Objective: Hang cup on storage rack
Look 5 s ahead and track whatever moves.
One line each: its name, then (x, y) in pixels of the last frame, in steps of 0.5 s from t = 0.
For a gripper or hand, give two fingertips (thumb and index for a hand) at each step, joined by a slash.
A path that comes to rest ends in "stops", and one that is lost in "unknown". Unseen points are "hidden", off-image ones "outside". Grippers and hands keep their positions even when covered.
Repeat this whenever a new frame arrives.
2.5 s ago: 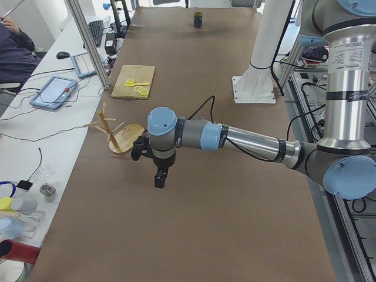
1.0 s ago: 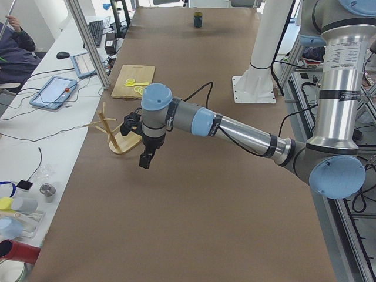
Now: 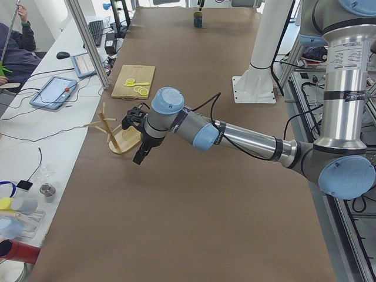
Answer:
dark teal cup with yellow interior: (198, 19) (198, 19) (198, 19) (198, 20) (198, 20) (197, 20) (198, 20) (196, 20) (191, 19) (185, 19) (180, 25)
hand of seated person on the right: (18, 11)/(16, 5) (15, 15)/(12, 10) (12, 19)/(8, 14) (11, 23)/(6, 19) (10, 28)/(5, 25) (11, 25)/(8, 21) (12, 21)/(9, 17) (10, 24)/(6, 21) (9, 28)/(5, 25) (10, 26)/(6, 23) (10, 25)/(6, 20)
robot's right gripper: (200, 12)/(199, 6) (201, 13)/(200, 8) (198, 14)/(197, 11) (197, 14)/(196, 12) (196, 14)/(196, 13) (196, 14)/(196, 13) (197, 15)/(196, 13) (196, 15)/(196, 14) (193, 13)/(192, 13) (186, 12)/(186, 12) (178, 17)/(179, 17)

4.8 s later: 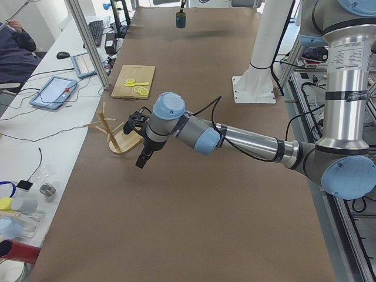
dark teal cup with yellow interior: (181, 20) (178, 31) (175, 43) (177, 57) (189, 75) (189, 80) (189, 83) stops
hand of seated person on the right: (10, 25)/(6, 21) (10, 24)/(6, 19) (9, 22)/(6, 18) (9, 21)/(5, 16) (9, 19)/(6, 15) stops
robot's left gripper: (141, 165)/(152, 148) (141, 165)/(152, 148) (141, 165)/(152, 148) (141, 166)/(152, 149) (141, 168)/(152, 151) (141, 172)/(152, 154) (141, 172)/(152, 154) (142, 171)/(152, 154) (142, 161)/(153, 143) (147, 142)/(157, 126) (152, 117)/(164, 106)
robot's right gripper: (182, 14)/(182, 14) (176, 21)/(176, 21) (171, 33)/(171, 33) (178, 52)/(177, 51) (188, 68)/(187, 67) (188, 73)/(188, 73) (187, 76)/(187, 75) (189, 79)/(186, 74) (180, 69)/(178, 62) (166, 45)/(166, 39) (163, 27)/(161, 21)

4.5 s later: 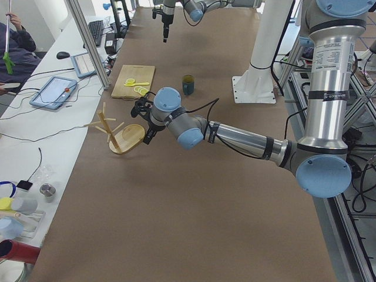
hand of seated person on the right: (11, 19)/(6, 14) (11, 19)/(7, 13) (11, 19)/(8, 13) (12, 18)/(8, 12) (12, 17)/(9, 11) (12, 15)/(9, 9) (13, 13)/(10, 6) (13, 12)/(10, 6) (11, 14)/(8, 8) (7, 16)/(4, 11) (8, 17)/(4, 11)
hand of seated person on the left: (5, 84)/(8, 92) (5, 84)/(8, 92) (5, 84)/(8, 92) (5, 84)/(8, 92) (5, 84)/(8, 92) (5, 84)/(8, 92) (5, 84)/(8, 92) (5, 84)/(8, 92) (4, 81)/(7, 87) (1, 71)/(2, 73) outside
robot's left gripper: (147, 142)/(157, 126) (152, 117)/(164, 105) (154, 106)/(166, 97) (155, 105)/(165, 95) (166, 100)/(175, 89) (181, 99)/(189, 91) (185, 95)/(193, 89) (184, 95)/(190, 91) (184, 94)/(189, 90) (182, 93)/(186, 90) (181, 92)/(185, 89)
robot's right gripper: (166, 45)/(166, 39) (163, 27)/(161, 21) (171, 13)/(169, 8) (182, 8)/(181, 2) stops

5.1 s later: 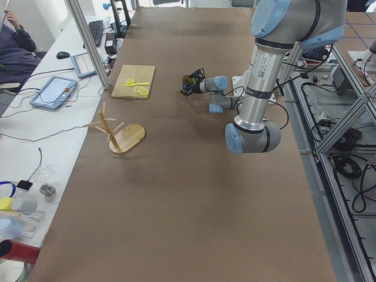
dark teal cup with yellow interior: (188, 85) (188, 85) (186, 82) (178, 74) (170, 65) (156, 60) (133, 70) (115, 81) (105, 89) (103, 94) (103, 98)
robot's left gripper: (181, 92)/(185, 89) (182, 92)/(184, 90) (181, 90)/(182, 89) (175, 88)/(176, 87) (172, 79)/(172, 78) (160, 71)/(160, 70) (141, 74)/(140, 73) (122, 87)/(121, 87) (112, 95)/(112, 95) (113, 98)/(113, 98) (113, 104)/(112, 104)

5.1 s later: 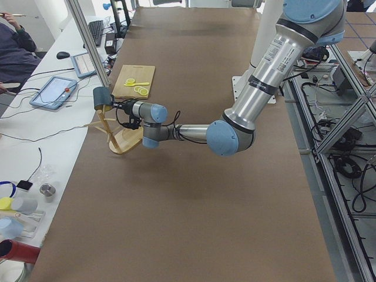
dark teal cup with yellow interior: (103, 99) (106, 104) (106, 106) (107, 107) stops
hand of seated person on the right: (5, 17)/(1, 14) (5, 17)/(1, 14) (5, 17)/(1, 14) (5, 17)/(1, 14) (5, 17)/(1, 14) (5, 17)/(1, 14) (6, 17)/(2, 13) (8, 16)/(5, 11) (10, 15)/(8, 10) (11, 15)/(9, 9) (13, 15)/(11, 9)
robot's left gripper: (113, 104)/(113, 104) (116, 108)/(115, 108) (117, 112)/(115, 112) (123, 112)/(113, 109) (130, 110)/(118, 105) (137, 103)/(126, 96) (153, 96)/(150, 81) (152, 109)/(160, 95) (142, 129)/(155, 121) (125, 152)/(140, 149) (116, 182)/(133, 182)

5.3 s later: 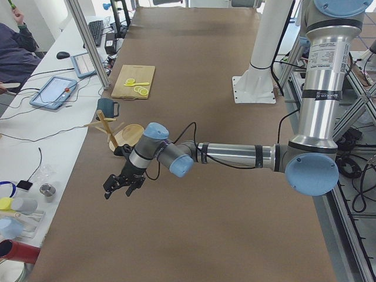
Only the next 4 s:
hand of seated person on the right: (13, 15)/(12, 9) (13, 15)/(11, 9) (12, 17)/(10, 11) (10, 20)/(6, 15) (8, 22)/(4, 19) (9, 24)/(5, 21) (9, 26)/(5, 23) (10, 29)/(6, 26) (11, 31)/(7, 28)
hand of seated person on the left: (3, 83)/(7, 91) (3, 83)/(7, 91) (3, 83)/(7, 91) (3, 83)/(7, 91) (3, 83)/(7, 91) (3, 83)/(7, 91) (5, 74)/(10, 81) (8, 56)/(14, 62) (11, 39)/(17, 43)
robot's left gripper: (107, 196)/(126, 194) (134, 206)/(146, 190) (150, 204)/(155, 183) (157, 211)/(160, 191) (163, 208)/(165, 188) stops
robot's right gripper: (182, 5)/outside (182, 5)/outside (182, 5)/outside (182, 5)/outside (183, 6)/(183, 0) (185, 7)/(185, 2) (190, 9)/(189, 3) stops

